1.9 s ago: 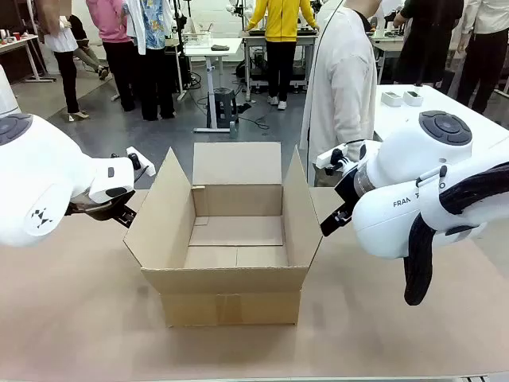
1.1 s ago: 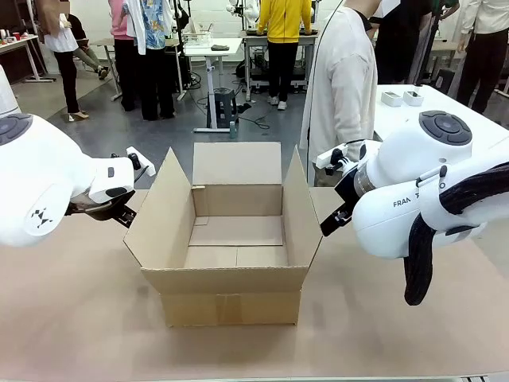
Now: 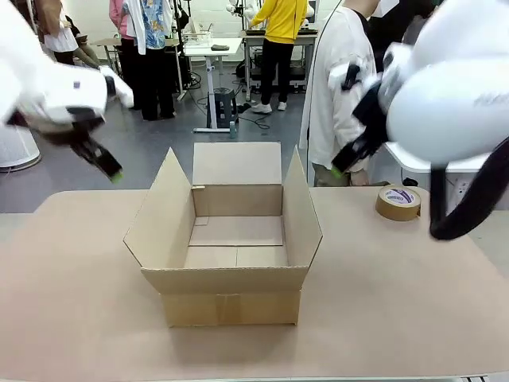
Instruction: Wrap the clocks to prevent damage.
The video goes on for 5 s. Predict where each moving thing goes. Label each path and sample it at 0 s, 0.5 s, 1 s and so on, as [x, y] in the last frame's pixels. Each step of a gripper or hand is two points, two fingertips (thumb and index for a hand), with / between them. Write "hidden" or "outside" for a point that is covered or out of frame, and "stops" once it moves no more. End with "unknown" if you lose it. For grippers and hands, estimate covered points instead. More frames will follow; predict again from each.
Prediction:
white rectangular clock: hidden [391, 99] hidden [391, 99] [391, 99] [399, 101] [419, 118] [424, 120] [429, 121] stops
white rectangular clock: hidden [413, 98] [413, 98] hidden hidden hidden [445, 122] [447, 122] [449, 122] [449, 122] hidden
hand on the left: [367, 185]/[363, 192] [373, 154]/[371, 160] [405, 108]/[409, 112] [427, 93]/[432, 97] [437, 95]/[442, 100] [460, 109]/[463, 116] [466, 125]/[468, 131] [486, 131]/[484, 138] [505, 137]/[499, 146] [501, 115]/[504, 122] [487, 114]/[490, 120]
hand on the right: outside outside outside outside [387, 93]/[396, 95] outside outside outside outside [438, 93]/[449, 90] [427, 94]/[437, 90]
robot's left gripper: [116, 178]/[87, 155] [95, 116]/[59, 90] [99, 120]/[67, 94] [32, 86]/[49, 68] outside/[5, 69] [6, 98]/[25, 77] [31, 94]/[33, 90] [28, 96]/[32, 90] [32, 94]/[32, 94] [79, 97]/[79, 97] [98, 99]/[98, 99]
robot's right gripper: [367, 152]/[336, 171] [393, 91]/[359, 116] [387, 108]/[356, 132] [423, 88]/[433, 84] [448, 87]/[469, 82] [443, 94]/[467, 100] [438, 111]/[442, 113] [438, 116]/[442, 118] [438, 118]/[438, 118] [409, 119]/[409, 119] [409, 119]/[409, 119]

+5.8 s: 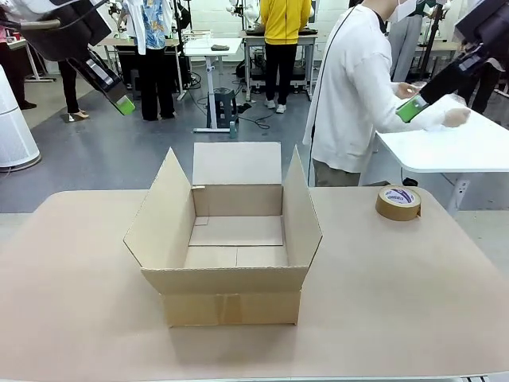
hand on the left: [464, 111]/[469, 116] [456, 117]/[460, 124] [436, 110]/[441, 115] [429, 104]/[436, 109] [439, 122]/[447, 134] [440, 120]/[448, 130] [438, 112]/[447, 117] [438, 109]/[449, 109] [435, 114]/[454, 114] [435, 115]/[454, 115] outside
hand on the right: [409, 95]/[418, 91] outside outside [414, 105]/[425, 100] [418, 113]/[430, 111] outside outside outside [426, 112]/[439, 109] outside outside
robot's left gripper: [128, 108]/[128, 108] [101, 100]/[101, 100] [138, 135]/[138, 134] [139, 145]/[139, 145] [138, 142]/[138, 142] [139, 145]/[139, 145] [154, 159]/[153, 159] [157, 164]/[157, 164] [164, 177]/[164, 177] [158, 193]/[158, 193] [139, 214]/[139, 214]
robot's right gripper: [403, 118]/[403, 118] [408, 116]/[408, 116] [364, 126]/[364, 126] [364, 126]/[364, 126] [352, 131]/[351, 131] [361, 124]/[361, 124] [320, 165]/[320, 165] [322, 162]/[321, 162] [304, 190]/[304, 190] [311, 209]/[310, 209] [330, 232]/[330, 232]

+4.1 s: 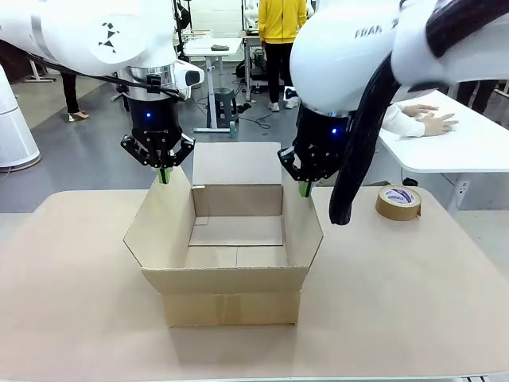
white rectangular clock: hidden hidden hidden hidden hidden hidden [322, 134] [277, 126] [262, 118] [252, 153] [235, 205]
white rectangular clock: hidden hidden hidden hidden hidden hidden [331, 115] [280, 105] [259, 99] [250, 133] [236, 194]
clear bubble wrap: [433, 123] [433, 123] hidden hidden hidden hidden [327, 125] [278, 117] [260, 111] [250, 146] [235, 203]
hand on the left: [434, 114]/[455, 115] [436, 115]/[454, 115] outside outside outside outside [315, 113]/[320, 119] [259, 118]/[269, 125] [244, 120]/[260, 127] [234, 141]/[236, 152] [217, 179]/[199, 198]
hand on the right: [425, 112]/[438, 109] outside outside outside outside outside outside [303, 111]/[299, 125] [285, 115]/[280, 130] [277, 134]/[278, 155] [260, 170]/[274, 195]
robot's left gripper: [166, 180]/[165, 180] [153, 197]/[153, 197] [141, 216]/[141, 216] [151, 224]/[151, 224] stops
robot's right gripper: [304, 194]/[304, 194] [315, 212]/[315, 212] [331, 237]/[331, 237] [330, 245]/[329, 245] stops

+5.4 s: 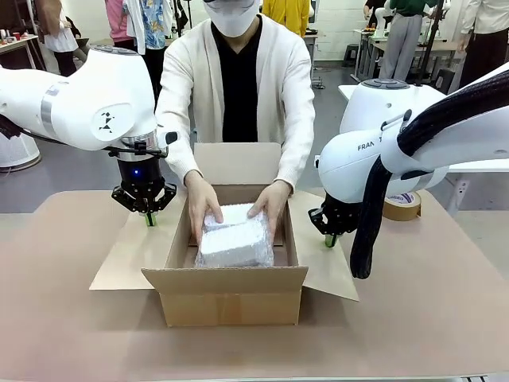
hand on the left: [220, 221]/[199, 241] [201, 158]/[202, 174] [197, 170]/[195, 183] [193, 181]/[188, 192] [194, 177]/[192, 188] [196, 165]/[196, 174] [210, 170]/[207, 180] [227, 180]/[219, 191] [230, 197]/[216, 212] [230, 216]/[210, 235] [226, 229]/[206, 249]
hand on the right: [250, 215]/[270, 237] [270, 150]/[269, 170] [276, 166]/[277, 181] [281, 182]/[285, 192] [279, 176]/[281, 186] [279, 163]/[281, 173] [266, 171]/[271, 183] [251, 184]/[258, 198] [248, 187]/[256, 204] [248, 188]/[257, 206] [272, 176]/[282, 185]
robot's left gripper: [151, 223]/[151, 223] [151, 223]/[151, 223] [151, 223]/[151, 223] [151, 223]/[151, 223] [147, 206]/[147, 206] [85, 174]/[85, 173] [41, 180]/[41, 180] [34, 189]/[34, 189] stops
robot's right gripper: [330, 244]/[329, 244] [330, 244]/[329, 244] [330, 244]/[329, 244] [330, 244]/[329, 244] [339, 228]/[339, 228] [419, 201]/[419, 201] [436, 206]/[436, 207] [436, 218]/[436, 218] stops

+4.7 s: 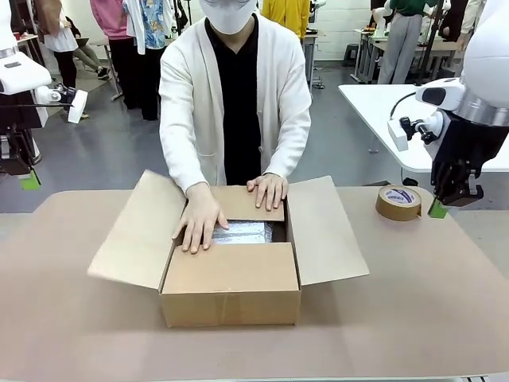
hand on the right: [248, 189]/[258, 207] [288, 167]/[299, 171] outside outside outside [286, 178]/[287, 187] [287, 178]/[289, 187] [288, 178]/[289, 187] [288, 178]/[289, 187] [288, 178]/[289, 187] outside
robot's left gripper: [33, 189]/[33, 189] [33, 189]/[33, 189] [33, 189]/[33, 189] [33, 189]/[33, 189] [33, 189]/[33, 189] [33, 189]/[33, 189] [52, 199]/[52, 199] [61, 221]/[61, 221] stops
robot's right gripper: [437, 216]/[437, 216] [437, 216]/[437, 216] [437, 216]/[437, 216] [437, 216]/[437, 216] [437, 216]/[437, 216] [437, 216]/[437, 216] [422, 220]/[422, 220] [405, 235]/[406, 236] [396, 245]/[397, 245] [344, 230]/[344, 230] [316, 217]/[316, 217]

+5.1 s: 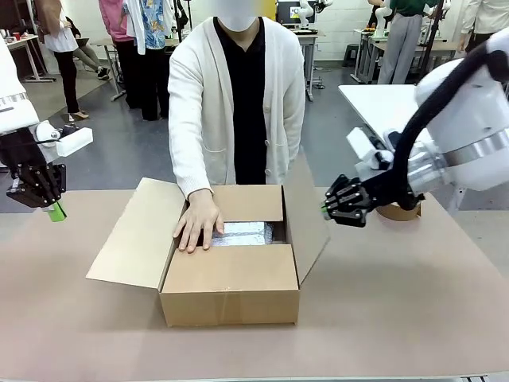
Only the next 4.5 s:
hand on the left: [223, 233]/[206, 249] [223, 233]/[207, 249] [224, 232]/[208, 248] [220, 167]/[214, 184] [200, 186]/[196, 196] outside outside outside outside outside
robot's left gripper: [60, 221]/[60, 221] [60, 221]/[60, 221] [60, 221]/[60, 221] [60, 221]/[60, 221] [60, 221]/[60, 221] [60, 221]/[60, 221] [60, 221]/[60, 221] [64, 222]/[64, 222] [99, 232]/[99, 232] [121, 245]/[121, 245]
robot's right gripper: [308, 219]/[308, 220] [268, 220]/[268, 220] [274, 231]/[274, 231] stops

